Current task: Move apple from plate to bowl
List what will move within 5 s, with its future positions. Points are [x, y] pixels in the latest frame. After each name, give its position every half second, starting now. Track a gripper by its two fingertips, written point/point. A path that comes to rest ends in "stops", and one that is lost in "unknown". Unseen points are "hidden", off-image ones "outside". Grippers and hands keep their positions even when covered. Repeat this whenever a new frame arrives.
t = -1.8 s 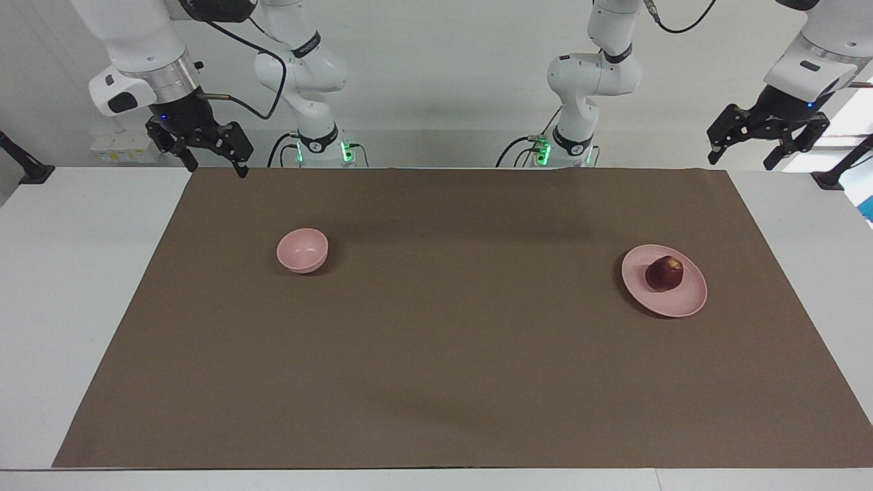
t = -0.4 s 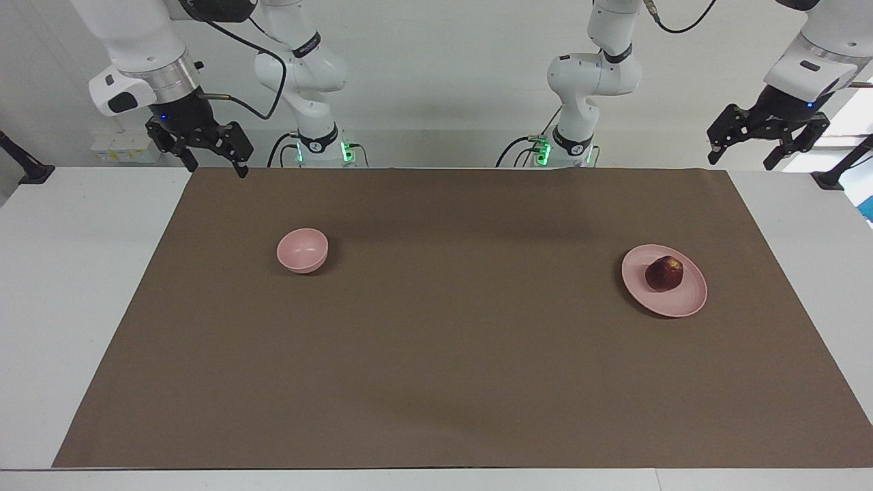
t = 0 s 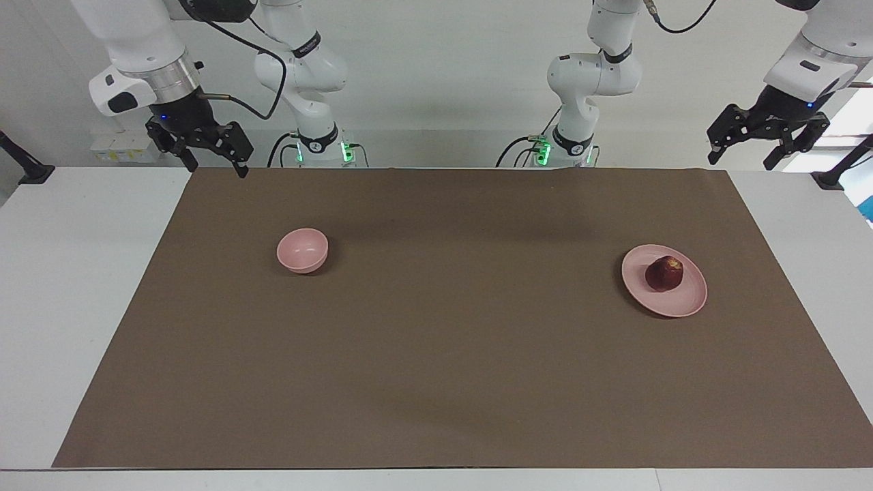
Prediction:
robot's left gripper: [715, 160]/[767, 165] [715, 160]/[767, 165] [715, 160]/[767, 165] [715, 160]/[767, 165] [715, 160]/[767, 165] [713, 163]/[765, 167] [701, 206]/[750, 210] [679, 252]/[724, 255] [669, 283]/[709, 286] [653, 279]/[690, 281] [656, 278]/[680, 280]

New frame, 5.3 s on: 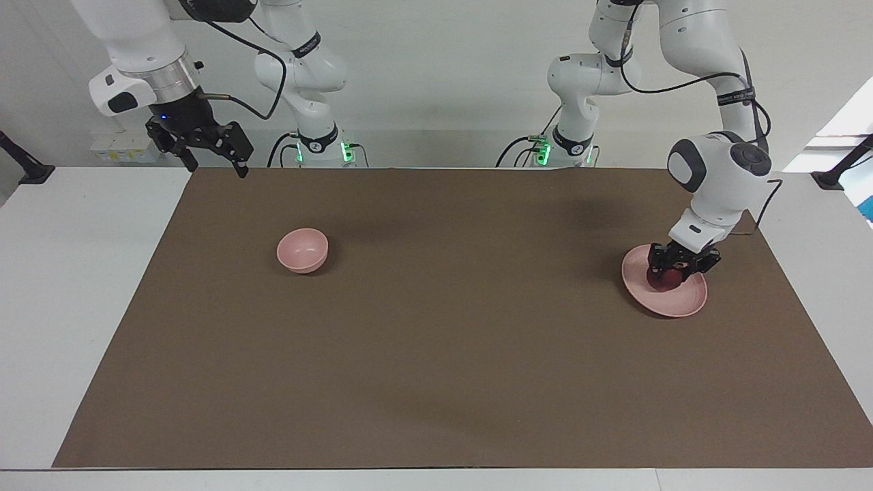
dark red apple: [664, 273] [668, 279] [634, 281] [577, 279] [507, 263] [461, 244] [456, 241] [455, 243] [446, 246] [411, 254] [363, 261]
robot's left gripper: [660, 280]/[685, 282] [659, 282]/[684, 284] [620, 283]/[640, 288] [554, 276]/[571, 284] [484, 254]/[502, 264] [452, 238]/[470, 249] [450, 237]/[469, 248] [451, 237]/[470, 248] [453, 232]/[481, 249] [497, 245]/[527, 258] [568, 259]/[607, 268]
robot's right gripper: [195, 168]/[242, 174] [195, 168]/[242, 174] [216, 172]/[261, 175] [306, 187]/[339, 198] [387, 213]/[412, 233] [423, 231]/[445, 251] [440, 234]/[464, 254] [444, 237]/[463, 254] [440, 242]/[456, 257] [396, 254]/[414, 268] [347, 263]/[373, 270]

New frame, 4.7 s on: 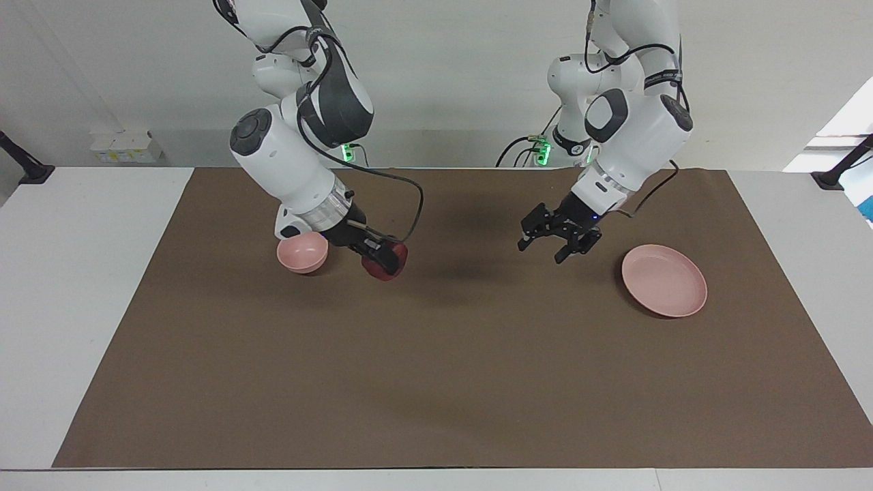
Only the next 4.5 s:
dark red apple: [385, 259] [344, 261] [293, 251] [297, 247] stops
robot's left gripper: [527, 250]/[561, 262] [593, 259]/[636, 267] [620, 246]/[665, 253] [642, 224]/[690, 229] [659, 192]/[709, 195] [657, 175]/[706, 178] [654, 163]/[703, 166] stops
robot's right gripper: [370, 259]/[391, 270] [320, 265]/[348, 270] [279, 256]/[308, 256] [285, 248]/[312, 247] [283, 257]/[313, 256] [256, 242]/[297, 242] [208, 190]/[257, 193] [200, 169]/[250, 173] stops

